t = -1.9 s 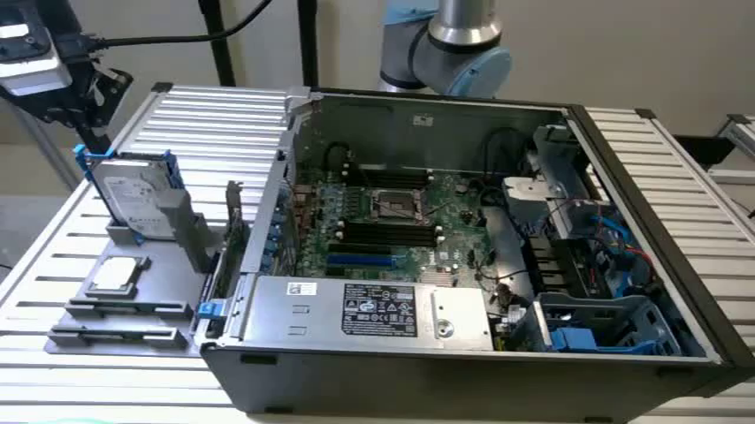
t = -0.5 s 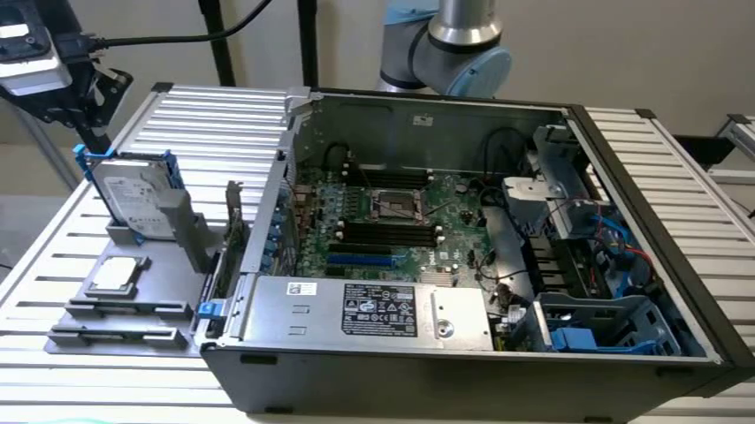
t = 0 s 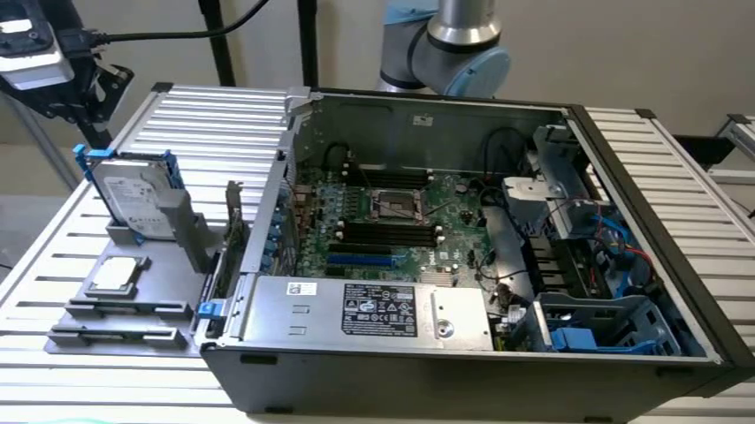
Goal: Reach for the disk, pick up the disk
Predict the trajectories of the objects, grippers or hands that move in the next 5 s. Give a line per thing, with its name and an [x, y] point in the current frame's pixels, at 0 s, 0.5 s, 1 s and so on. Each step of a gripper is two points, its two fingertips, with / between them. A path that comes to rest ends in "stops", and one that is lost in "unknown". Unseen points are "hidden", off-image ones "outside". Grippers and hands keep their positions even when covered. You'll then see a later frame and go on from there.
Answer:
gripper: [110, 150]/[110, 150] [102, 142]/[101, 142] [94, 138]/[94, 138] stops

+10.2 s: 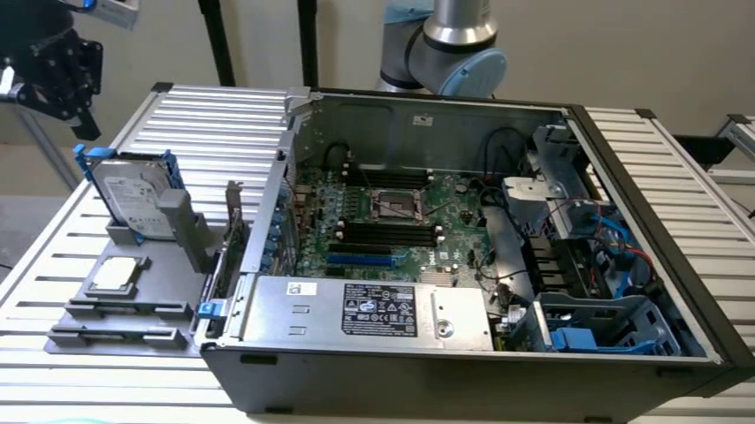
gripper: [96, 142]/[95, 142] [97, 142]/[96, 143] [97, 142]/[97, 143] [99, 141]/[99, 141] [100, 140]/[99, 141] [103, 134]/[95, 147] [106, 129]/[92, 151] [108, 128]/[91, 155] [111, 134]/[94, 161] [114, 140]/[98, 167] [117, 145]/[101, 173]

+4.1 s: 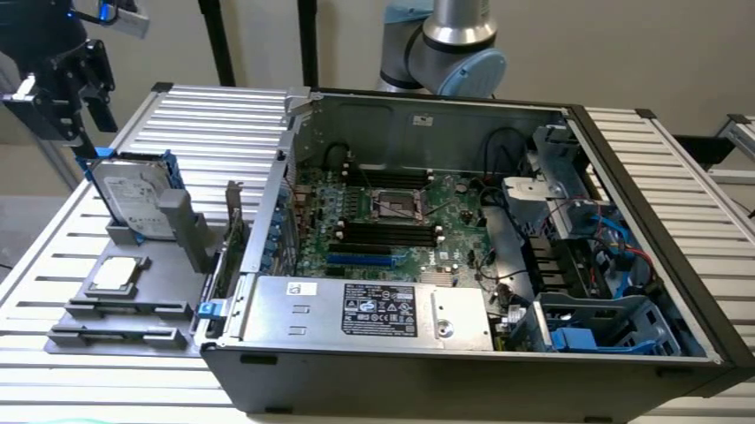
gripper: [112, 135]/[95, 162] [114, 141]/[99, 168] [117, 147]/[102, 174] [118, 152]/[103, 179] [120, 157]/[106, 184] [121, 161]/[107, 188] stops

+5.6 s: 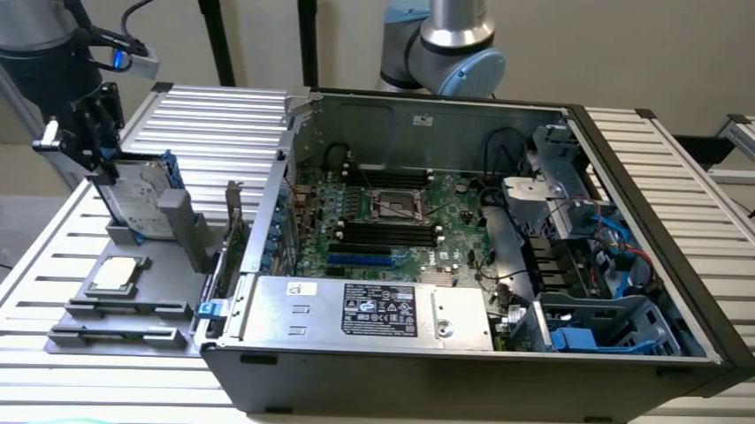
hard disk in blue caddy: [134, 194] [135, 194] [135, 195] [135, 196] [134, 197] [134, 197] [134, 196] [134, 193] [132, 188] [129, 178] [125, 164]
gripper: [123, 169]/[112, 190] [121, 174]/[114, 187] [120, 176]/[113, 189] [119, 178]/[112, 191] [119, 178]/[112, 191] [119, 178]/[112, 191] [119, 178]/[112, 191] [118, 175]/[111, 188] [115, 169]/[108, 182] [109, 156]/[102, 169] [103, 141]/[95, 154]

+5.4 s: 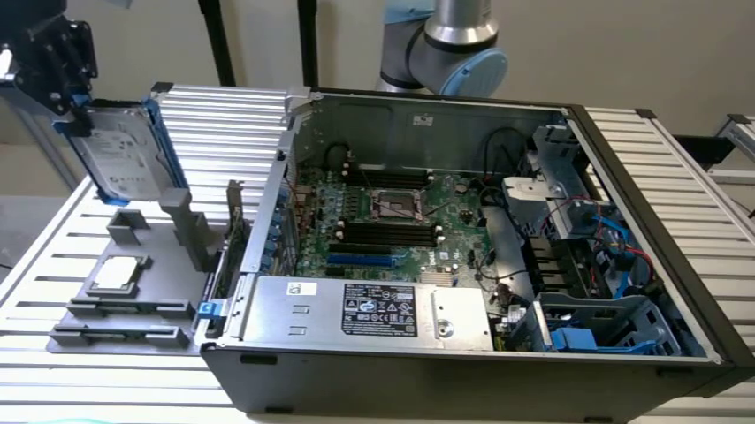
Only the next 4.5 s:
hard disk in blue caddy: [123, 152] [122, 137] [122, 122] [125, 107] [132, 92] [141, 78] [158, 70] [178, 66] [199, 68] [222, 71]
gripper: [97, 128]/[89, 141] [93, 112]/[85, 125] [95, 95]/[86, 108] [98, 78]/[89, 91] [105, 61]/[96, 73] [119, 44]/[109, 57] [137, 32]/[128, 44] [159, 28]/[151, 41] [183, 29]/[176, 43] [208, 33]/[202, 47]

